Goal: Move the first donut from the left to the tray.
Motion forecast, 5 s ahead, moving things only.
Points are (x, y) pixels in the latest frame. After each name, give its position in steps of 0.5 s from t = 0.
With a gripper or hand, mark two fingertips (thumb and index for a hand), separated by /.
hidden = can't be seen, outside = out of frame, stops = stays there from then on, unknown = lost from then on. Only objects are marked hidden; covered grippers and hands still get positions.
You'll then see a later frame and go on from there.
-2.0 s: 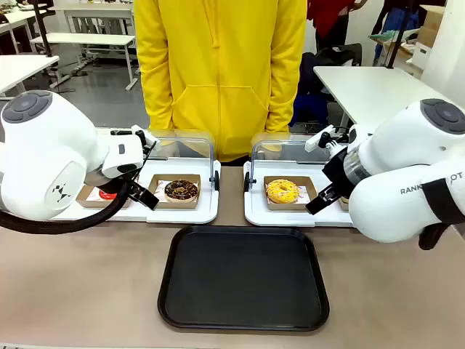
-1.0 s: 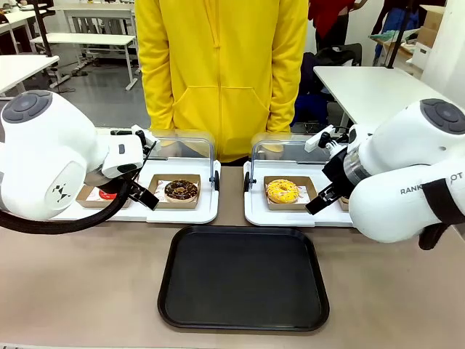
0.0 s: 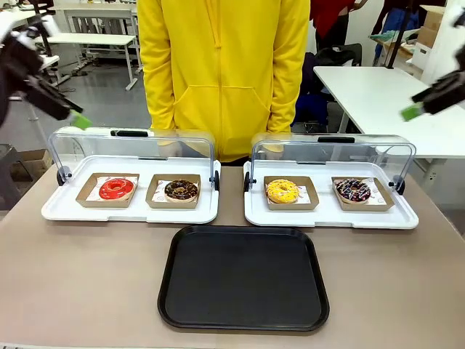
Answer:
hand on the left: (177, 158)/(170, 166) (177, 158)/(170, 166) (177, 158)/(169, 166) (176, 158)/(169, 166) (176, 158)/(169, 166) (177, 158)/(170, 166) (177, 157)/(169, 165) (176, 155)/(168, 165) (141, 106)/(146, 123) (113, 110)/(110, 130) (102, 112)/(96, 133)
hand on the right: (266, 159)/(272, 167) (266, 159)/(272, 167) (264, 159)/(270, 167) (264, 159)/(270, 167) (264, 159)/(270, 167) (265, 159)/(271, 167) (265, 159)/(271, 167) (265, 159)/(271, 167) (264, 159)/(270, 167) (260, 159)/(266, 167) (256, 157)/(262, 165)
robot's left gripper: (81, 127)/(77, 113) (21, 131)/(24, 114) (12, 138)/(18, 120) stops
robot's right gripper: (421, 103)/(411, 116) (462, 115)/outside (445, 123)/(451, 134) (455, 120)/(460, 132) stops

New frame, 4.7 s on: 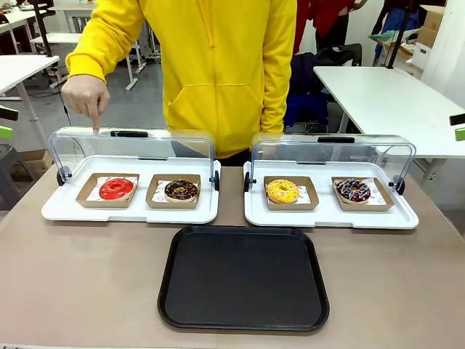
robot's left gripper: (11, 135)/(17, 116) (11, 135)/(17, 116) (11, 136)/(18, 117) (31, 167)/(48, 140) (68, 212)/(81, 182) (79, 212)/(90, 182) (85, 200)/(97, 173) (78, 199)/(89, 174) (78, 205)/(90, 180) (82, 209)/(95, 185) (85, 208)/(94, 191)

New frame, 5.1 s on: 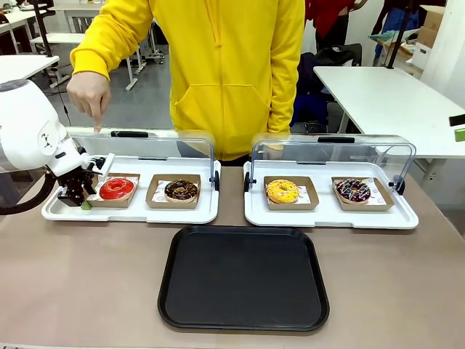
red donut in cardboard box: (111, 190) (116, 188) (116, 186) (118, 174) (133, 160) (155, 182) (163, 192) (200, 214) (244, 248) (248, 263) (244, 270)
hand on the left: (103, 111)/(97, 132) (104, 111)/(97, 132) (126, 108)/(123, 123) (169, 152)/(163, 159) (177, 157)/(169, 165) (179, 157)/(171, 165) (179, 157)/(172, 165) (180, 157)/(173, 165) outside (180, 157)/(173, 165) (180, 157)/(173, 165)
robot's left gripper: (87, 206)/(92, 196) (88, 205)/(89, 203) (89, 204)/(89, 204) (93, 190)/(93, 190) (108, 180)/(109, 180) (125, 209)/(125, 209) (131, 210)/(131, 209) (168, 226)/(169, 225) (215, 275)/(215, 275) (219, 292)/(219, 291) (215, 299)/(215, 298)

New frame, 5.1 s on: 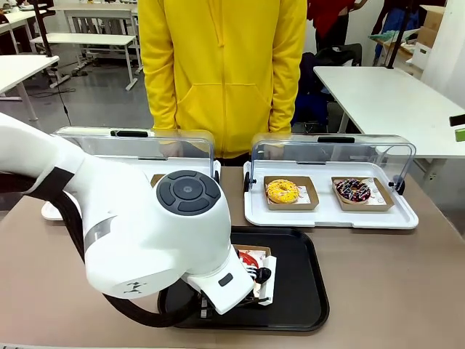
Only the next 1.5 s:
robot's left gripper: (214, 304)/(215, 298) (214, 307)/(217, 288) (216, 292)/(220, 251) (215, 289)/(220, 248)

